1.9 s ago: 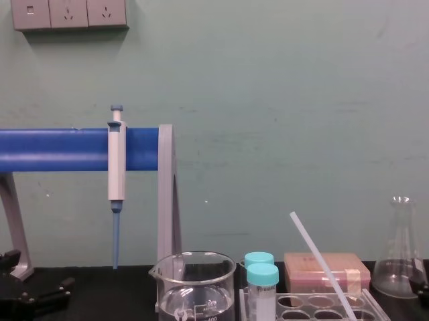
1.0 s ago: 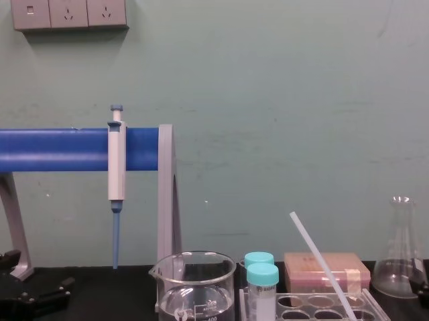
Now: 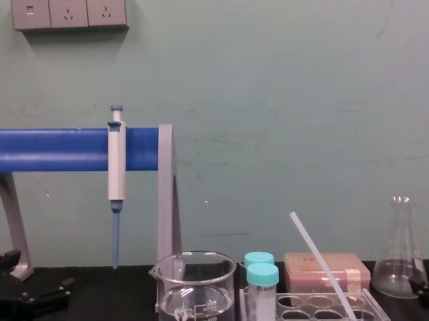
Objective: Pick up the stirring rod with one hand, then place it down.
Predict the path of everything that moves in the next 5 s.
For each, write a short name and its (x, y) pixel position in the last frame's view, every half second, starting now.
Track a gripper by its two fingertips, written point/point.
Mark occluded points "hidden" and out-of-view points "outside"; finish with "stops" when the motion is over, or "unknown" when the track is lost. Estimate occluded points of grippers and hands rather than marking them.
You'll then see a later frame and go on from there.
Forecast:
right gripper: (412, 284)/(428, 255) (412, 284)/(428, 255) (390, 265)/(428, 235) (347, 255)/(386, 223) (318, 249)/(355, 220) (303, 248)/(336, 224) (291, 248)/(318, 230) (288, 252)/(314, 235) (288, 251)/(313, 234) (294, 248)/(312, 237) (300, 245)/(310, 239)

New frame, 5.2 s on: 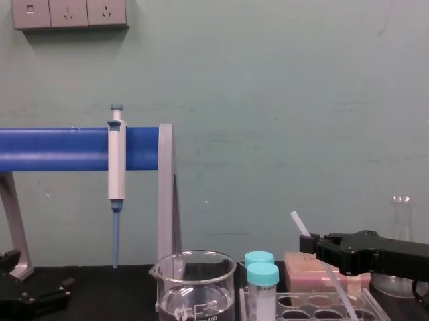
white stirring rod: (333, 280) (338, 241) (343, 203) (354, 171) (383, 183) (394, 196) stops
right gripper: (302, 244)/(310, 240) (310, 201)/(319, 196) (318, 157)/(327, 153) (333, 122)/(343, 117) (365, 133)/(376, 129) (376, 145)/(387, 141) stops

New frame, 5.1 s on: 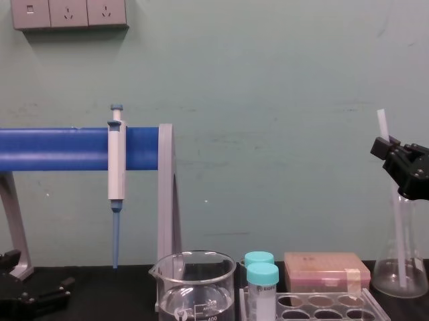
white stirring rod: (395, 199) (395, 199) (395, 199) (389, 200) (378, 206) (365, 216) (361, 224) (355, 229) (349, 241) (347, 260) (342, 274)
right gripper: (375, 146)/(387, 142) (375, 146)/(387, 142) (375, 146)/(387, 142) (370, 148)/(381, 144) (358, 152)/(369, 148) (346, 161)/(357, 157) (342, 170)/(353, 166) (337, 176)/(347, 172) (330, 187)/(340, 183) (324, 207)/(334, 203) (316, 226)/(325, 222)

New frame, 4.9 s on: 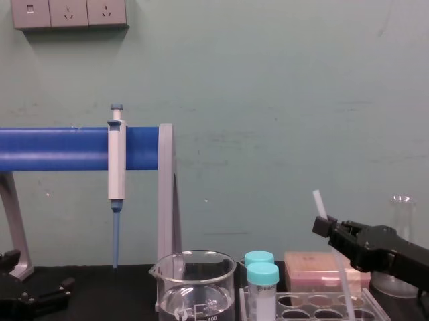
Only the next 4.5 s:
white stirring rod: (342, 274) (341, 275) (339, 277) (336, 279) stops
right gripper: (316, 225)/(326, 221) (315, 230)/(324, 226) (314, 234)/(323, 230) (307, 236)/(322, 228) (301, 238)/(324, 226) (300, 225)/(329, 210) (326, 198)/(362, 186) (379, 196)/(423, 190) (393, 238)/(428, 229) (396, 246)/(428, 237)

